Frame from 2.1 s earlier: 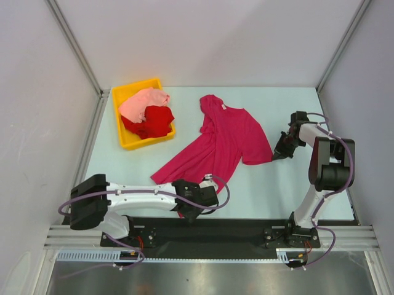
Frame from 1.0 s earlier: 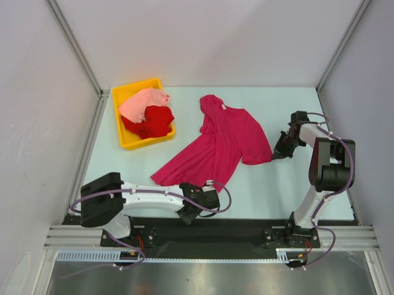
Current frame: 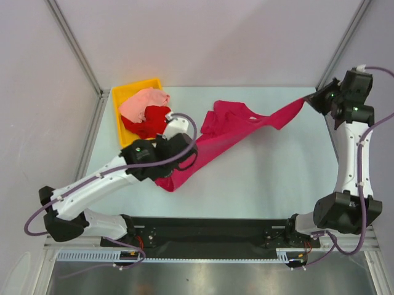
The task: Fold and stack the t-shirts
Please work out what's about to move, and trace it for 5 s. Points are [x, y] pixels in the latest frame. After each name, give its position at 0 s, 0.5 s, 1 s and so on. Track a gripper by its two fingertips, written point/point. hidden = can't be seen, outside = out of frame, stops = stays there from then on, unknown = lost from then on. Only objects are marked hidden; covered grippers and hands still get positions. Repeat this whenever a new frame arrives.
magenta t-shirt: [220, 136] [234, 116] [245, 100] [247, 99] [249, 169] [249, 163] [248, 155] [248, 148] [254, 138] [267, 88] [244, 143]
robot's left gripper: [168, 153]/[168, 153] [156, 96]/[156, 96] [146, 51]/[146, 51] [100, 52]/[100, 52] [103, 62]/[103, 62] [208, 100]/[208, 100] [198, 93]/[198, 93] [198, 89]/[198, 89] [199, 75]/[199, 75] [135, 30]/[135, 30] [104, 46]/[104, 46]
robot's right gripper: [306, 99]/[306, 99] [327, 62]/[327, 62] [356, 31]/[356, 31] outside outside [317, 117]/[317, 117] [313, 102]/[313, 102] [314, 94]/[314, 94] [331, 78]/[331, 78] outside outside

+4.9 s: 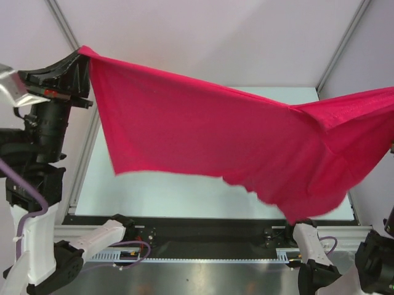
magenta t-shirt: [247, 136] [232, 169] [239, 166] [244, 153] [244, 152] [242, 158] [241, 161] stops
robot's left gripper: [89, 45]/[89, 45] [178, 70]/[178, 70] [204, 97]/[204, 97] [198, 86]/[198, 86] [196, 88]/[196, 88] [192, 101]/[192, 101] [187, 107]/[188, 107] [186, 112]/[186, 112] [184, 114]/[185, 114] [177, 113]/[188, 114] [178, 106]/[185, 106]
robot's right gripper: outside [329, 103]/[329, 103] [310, 114]/[310, 114] [315, 97]/[315, 97] [310, 112]/[310, 112] [304, 138]/[304, 138] [302, 150]/[302, 150] [297, 160]/[297, 160] [295, 166]/[295, 166] [295, 174]/[295, 174] [291, 178]/[294, 183]

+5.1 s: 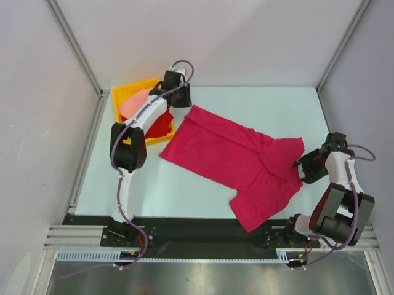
robot's left gripper: [186, 105]/[192, 104] [203, 112]/[206, 111] [200, 115]/[203, 114] [200, 117]/[202, 115] [200, 117]/[202, 114] [192, 113]/[198, 110] [187, 118]/[194, 116] [184, 119]/[190, 117] [182, 119]/[189, 117] [182, 119]/[189, 118] [185, 118]/[185, 118]
robot's right gripper: [293, 168]/[299, 179] [303, 135]/[309, 143] [298, 137]/[301, 142] [311, 147]/[311, 147] [313, 144]/[313, 144] [311, 158]/[316, 164] [290, 156]/[296, 166] [284, 167]/[289, 176] [284, 171]/[288, 177] [285, 174]/[286, 175] [287, 173]/[287, 173]

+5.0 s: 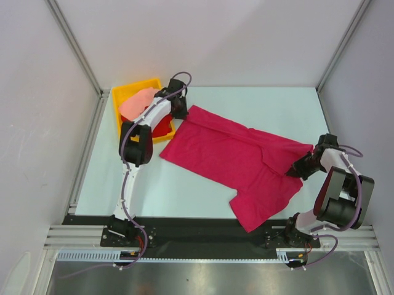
robot's left gripper: [185, 119]/[185, 119] [185, 117]/[185, 117] [183, 120]/[186, 120] [181, 117]/[191, 115] [186, 106]/[199, 105] [187, 109]/[199, 106] [189, 109]/[198, 105] [193, 109]/[194, 108] [194, 106]/[194, 106] [194, 106]/[194, 106] [189, 107]/[194, 104]
robot's right gripper: [286, 174]/[286, 174] [290, 175]/[290, 175] [290, 180]/[291, 180] [295, 172]/[300, 181] [302, 146]/[310, 160] [306, 141]/[311, 149] [307, 143]/[311, 148] [310, 148]/[310, 148] [311, 144]/[311, 144] [314, 145]/[314, 145] [316, 146]/[318, 149]

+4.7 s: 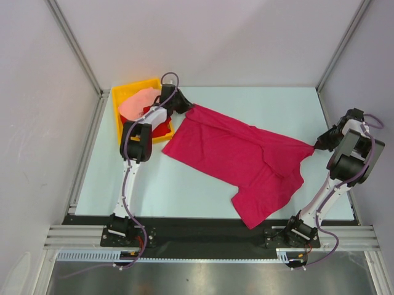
magenta t-shirt: [244, 160] [244, 160] [244, 160] [244, 159] [246, 153] [248, 148] stops
robot's left gripper: [193, 107]/[193, 107] [187, 108]/[194, 104] [190, 109]/[200, 105] [193, 110]/[199, 107] [196, 106]/[196, 106] [192, 100]/[199, 95] [189, 100]/[196, 97] [201, 105]/[206, 103] [200, 109]/[206, 107] [200, 110]/[205, 107] [218, 103]/[223, 100]
robot's right gripper: [315, 148]/[315, 148] [318, 142]/[324, 151] [312, 142]/[319, 152] [310, 144]/[314, 150] [312, 140]/[312, 140] [312, 120]/[317, 126] [304, 121]/[313, 129] [262, 123]/[262, 123] [258, 128]/[258, 128] [259, 132]/[259, 132] [259, 131]/[259, 131]

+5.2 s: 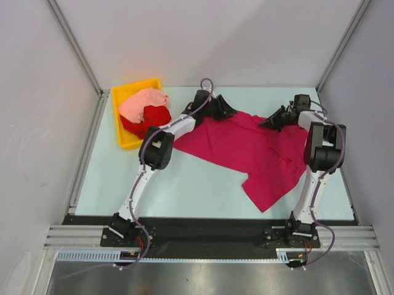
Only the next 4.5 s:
robot's left gripper: [232, 115]/[236, 112] [230, 122]/[233, 120] [228, 125]/[232, 122] [217, 109]/[223, 107] [204, 105]/[208, 102] stops
robot's right gripper: [259, 125]/[259, 125] [255, 126]/[255, 127] [258, 135]/[258, 136] [277, 127]/[280, 133] [306, 117]/[316, 127] [308, 128]/[311, 132] [313, 139]/[313, 139] [314, 137]/[322, 145] [314, 131]/[319, 136] [318, 137]/[321, 140]

